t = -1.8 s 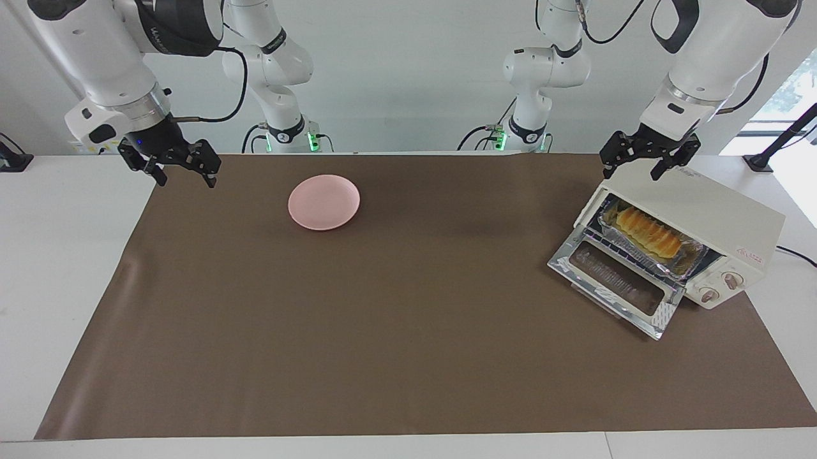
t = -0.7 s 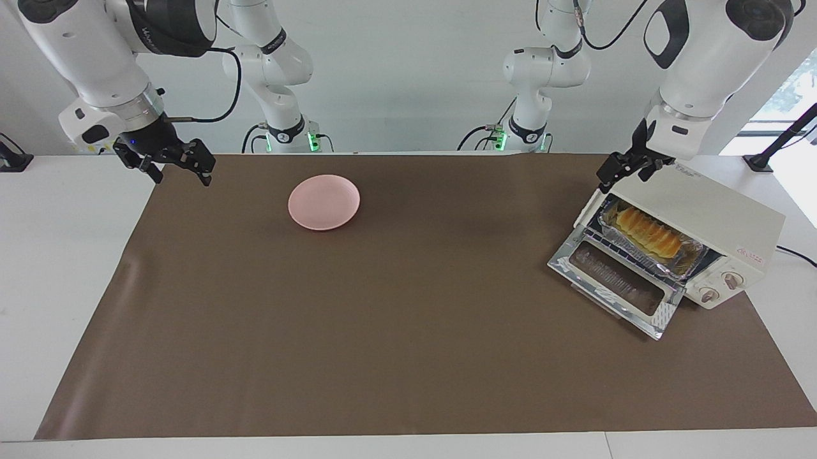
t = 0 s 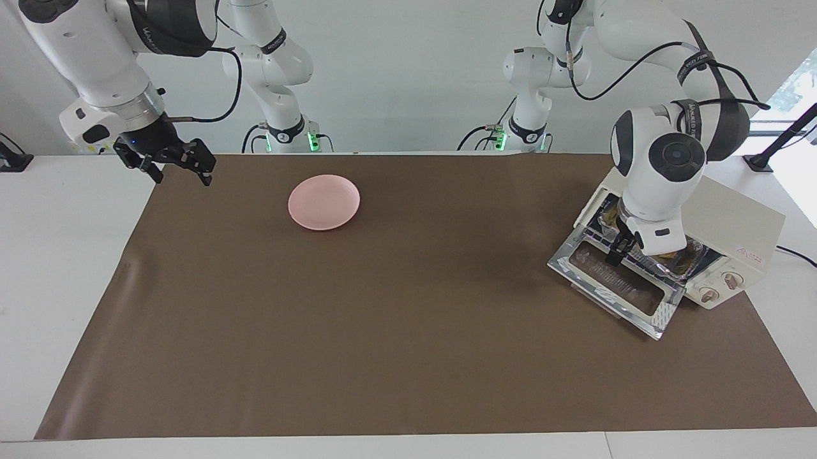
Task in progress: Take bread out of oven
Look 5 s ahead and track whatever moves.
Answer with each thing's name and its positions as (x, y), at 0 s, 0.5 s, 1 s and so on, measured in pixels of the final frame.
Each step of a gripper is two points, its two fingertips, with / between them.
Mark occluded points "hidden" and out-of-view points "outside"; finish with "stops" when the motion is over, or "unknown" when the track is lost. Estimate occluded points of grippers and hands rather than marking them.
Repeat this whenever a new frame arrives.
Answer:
golden ridged bread loaf: (648, 233) (648, 233) (648, 233) (647, 241) (606, 254) (506, 261) (443, 261) (427, 264) stops
aluminium foil tray: (650, 238) (650, 238) (650, 238) (649, 243) (607, 254) (506, 260) (441, 261) (420, 263) stops
robot's left gripper: (617, 261)/(636, 230) (624, 275)/(641, 244) (633, 273)/(644, 249) (634, 260)/(634, 259) (605, 278)/(606, 278) (464, 261)/(465, 260) (413, 273)/(414, 273) (385, 264)/(396, 266) (410, 258)/(448, 258) (541, 235)/(580, 233) (586, 172)/(628, 173)
robot's right gripper: (161, 179)/(207, 182) (163, 177)/(209, 180) (163, 177)/(209, 180) (164, 177)/(209, 180) (162, 177)/(208, 180) (145, 174)/(189, 179) (145, 174)/(189, 179) (150, 174)/(194, 178) (211, 195)/(255, 190) (293, 226)/(334, 222) (363, 253)/(400, 250)

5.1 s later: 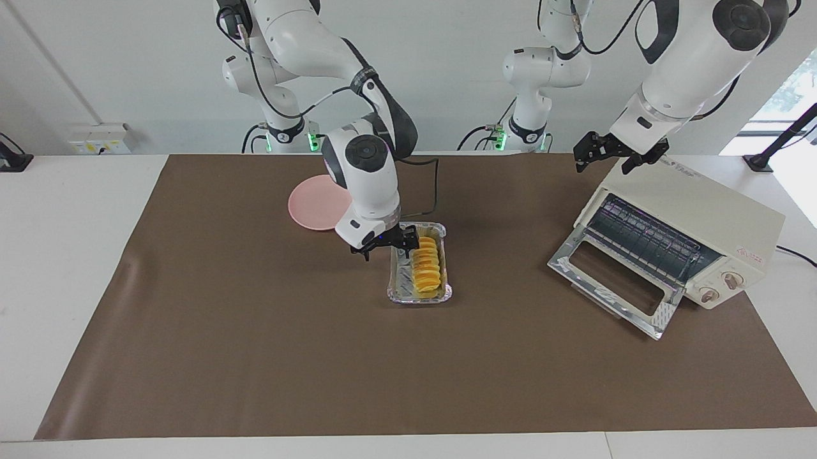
golden ridged bread loaf: (426, 265) (426, 265) (426, 265) (424, 268) (381, 277) (331, 278) (322, 280) stops
aluminium foil tray: (419, 263) (419, 263) (419, 263) (418, 267) (372, 275) (320, 276) (310, 278) stops
robot's right gripper: (368, 258)/(405, 256) (374, 260)/(407, 260) (376, 263)/(404, 264) (392, 263)/(393, 263) (348, 270)/(348, 270) (281, 278)/(282, 277) (287, 279)/(287, 279) (286, 278)/(286, 278) (272, 278)/(293, 276) (276, 272)/(313, 268) (294, 284)/(329, 280)

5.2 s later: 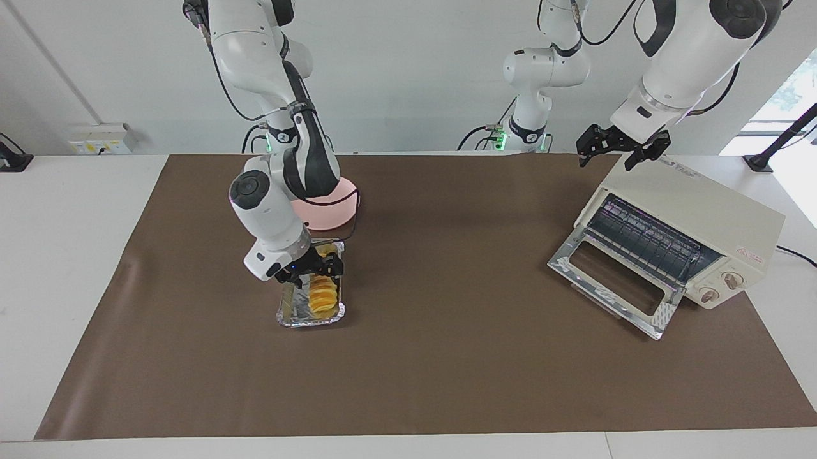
golden ridged bread loaf: (323, 283) (323, 283) (320, 273) (316, 232) (326, 194) (328, 191) (328, 201) stops
robot's right gripper: (301, 286)/(335, 282) (309, 287)/(330, 285) (314, 279)/(320, 278) (311, 232)/(315, 232) (325, 194)/(328, 193) (326, 193)/(329, 193) (327, 205)/(330, 205) (319, 205)/(337, 203) (275, 179)/(313, 176) (210, 157)/(253, 153) (187, 174)/(233, 171)

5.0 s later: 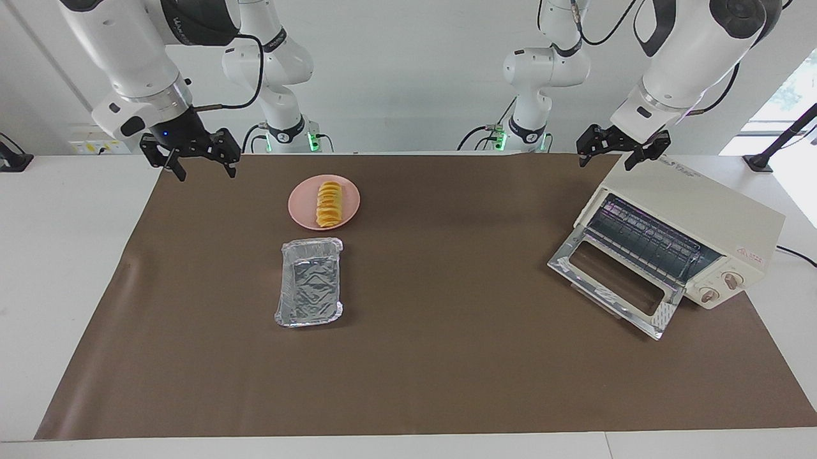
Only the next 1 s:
robot's right gripper: (185, 177)/(232, 174) (172, 180)/(218, 179) (165, 179)/(210, 179)

